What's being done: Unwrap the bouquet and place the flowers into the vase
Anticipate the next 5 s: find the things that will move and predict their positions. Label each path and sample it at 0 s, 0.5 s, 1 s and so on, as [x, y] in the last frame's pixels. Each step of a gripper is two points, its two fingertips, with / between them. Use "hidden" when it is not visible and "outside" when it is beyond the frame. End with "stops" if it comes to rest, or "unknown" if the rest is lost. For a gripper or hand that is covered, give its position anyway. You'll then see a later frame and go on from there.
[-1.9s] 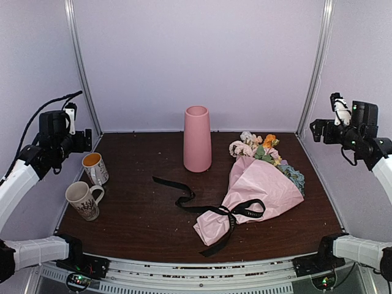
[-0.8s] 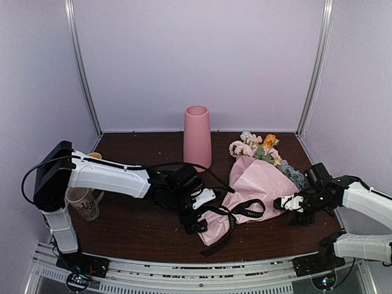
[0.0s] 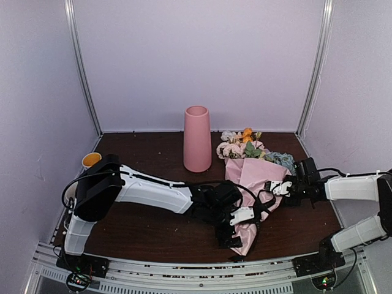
black ribbon: [251, 212] [264, 217] [257, 220] [255, 221] [255, 221] [254, 221] [248, 216] [252, 212] [257, 204] [244, 203] [237, 209]
orange flower stem: [247, 159] [238, 162] stops
robot's left gripper: [238, 225]/[240, 248] [249, 227]/[248, 253] [214, 224]/[214, 248] [194, 199]/[206, 210] [198, 210]/[211, 222] [208, 216]/[218, 231] [215, 220]/[222, 236] [222, 215]/[227, 231] [223, 209]/[228, 225] [220, 206]/[226, 222] [209, 209]/[215, 224]
robot's right gripper: [280, 200]/[283, 183] [278, 191]/[282, 173] [298, 184]/[308, 162] [289, 220]/[289, 197] [277, 232]/[275, 214] [270, 229]/[270, 223] [275, 212]/[275, 212] [280, 197]/[280, 196] [290, 156]/[290, 155] [262, 144]/[262, 144] [223, 150]/[231, 136]

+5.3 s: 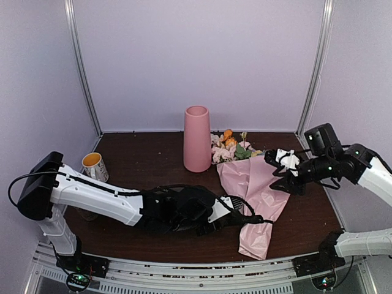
black ribbon: [236, 218] [236, 218] [236, 218] [237, 214] [238, 209] [239, 205] [237, 205] [236, 205] [236, 201] [237, 198] [242, 193]
robot's left gripper: [219, 206]/[224, 220] [224, 191]/[234, 212] [219, 197]/[229, 216] [219, 196]/[230, 214] [239, 186]/[250, 206] [243, 190]/[256, 213] [206, 179]/[225, 197] [186, 176]/[207, 190] [193, 170]/[217, 184] [197, 168]/[221, 181] [192, 169]/[217, 179]
robot's right gripper: [270, 187]/[273, 175] [274, 218]/[274, 209] [268, 225]/[267, 216] [269, 214]/[269, 214] [278, 208]/[278, 208] [281, 201]/[281, 201] [287, 207]/[287, 207] [290, 213]/[293, 201] [255, 207]/[255, 195] [239, 192]/[239, 192] [272, 174]/[272, 174]

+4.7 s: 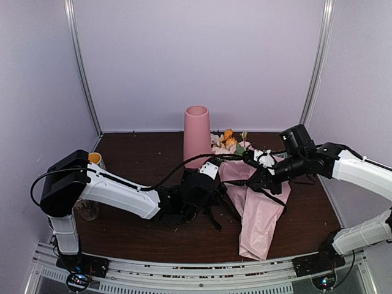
black ribbon: [238, 197] [246, 192] [249, 196] [246, 198] [246, 198] [246, 198] [246, 198] [246, 201] [246, 202] [247, 202] [259, 199]
robot's left gripper: [197, 170]/[222, 183] [182, 167]/[206, 176] [173, 172]/[196, 180] [172, 172]/[196, 182] [182, 174]/[202, 186] [186, 177]/[205, 189] [184, 178]/[203, 191] stops
robot's right gripper: [247, 184]/[247, 183] [286, 180]/[286, 180] [305, 177]/[306, 176] [307, 186]/[319, 174] [277, 183]/[279, 174] [260, 180]/[262, 173] [260, 187]/[261, 177] [256, 187]/[257, 177] [259, 195]/[258, 184] [258, 188]/[258, 188] [307, 165]/[307, 164]

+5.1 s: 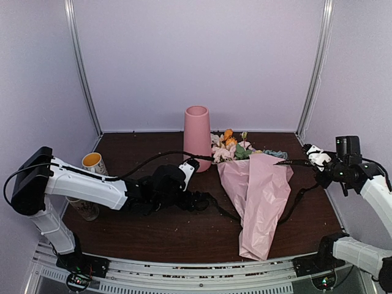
pink and purple wrapping paper: [257, 198] [257, 198] [258, 198] [265, 201] [269, 203] [269, 204] [269, 205] [271, 209] [267, 209] stops
black ribbon: [260, 199] [260, 209] stops
robot's left gripper: [183, 181]/[202, 194] [207, 181]/[223, 195] [240, 192]/[244, 197] [297, 199]/[297, 199] [281, 198]/[286, 212] [247, 186]/[256, 205] [243, 159]/[267, 175] [238, 171]/[257, 182] [216, 180]/[217, 181] [188, 199]/[188, 199] [163, 209]/[163, 209]
robot's right gripper: [313, 168]/[313, 168] [328, 191]/[342, 184] [319, 167]/[334, 160] [320, 164]/[334, 156] [314, 182]/[326, 170] [305, 199]/[310, 182] [299, 217]/[299, 201] [305, 222]/[307, 208] [308, 213]/[310, 202] [313, 206]/[316, 194] [318, 207]/[323, 196]

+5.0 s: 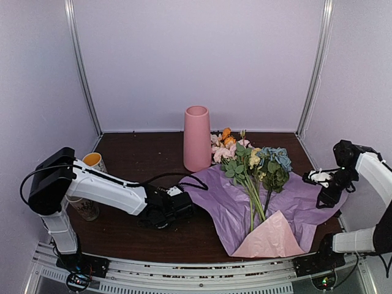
pink and purple wrapping paper: [265, 208] [265, 208] [265, 208] [264, 208] [261, 212] [260, 216] stops
robot's left gripper: [162, 209]/[162, 209] [152, 187]/[171, 203] [172, 180]/[195, 187] [157, 193]/[177, 199] [155, 186]/[177, 192] [181, 166]/[202, 174] [208, 190]/[221, 201] [203, 208]/[212, 220] [199, 207]/[209, 219] [199, 165]/[217, 179] [181, 184]/[200, 195]
robot's right gripper: [317, 206]/[322, 195] [294, 211]/[293, 193] [283, 224]/[281, 209] [276, 218]/[276, 217] [276, 263]/[275, 263] [282, 280]/[270, 273] [295, 208]/[293, 200] [302, 214]/[304, 208] [309, 200]/[312, 195] [283, 167]/[288, 158] [248, 179]/[256, 172]

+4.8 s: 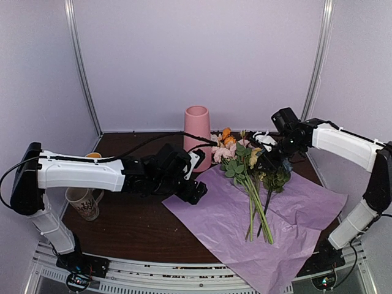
pale pink rose stem with bud: [235, 165] [235, 165] [235, 165] [236, 168] [236, 168] [236, 168] [236, 168] [245, 151] [260, 117] [261, 102] [263, 87]
robot's left gripper: [187, 179]/[206, 191] [178, 184]/[197, 194] [180, 184]/[198, 194] [184, 186]/[202, 195] [208, 166]/[227, 174] [193, 181]/[212, 189] [192, 179]/[212, 186] [194, 176]/[214, 184] [234, 127]/[255, 135] [255, 127]/[270, 137] [268, 131]/[271, 133]
robot's right gripper: [256, 170]/[263, 161] [247, 186]/[254, 180] [246, 183]/[251, 179] [250, 174]/[250, 173] [256, 162]/[257, 161] [244, 190]/[249, 187] [241, 189]/[243, 188] [256, 158]/[256, 158] [264, 134]/[264, 134] [263, 117]/[263, 117] [262, 115]/[262, 115]

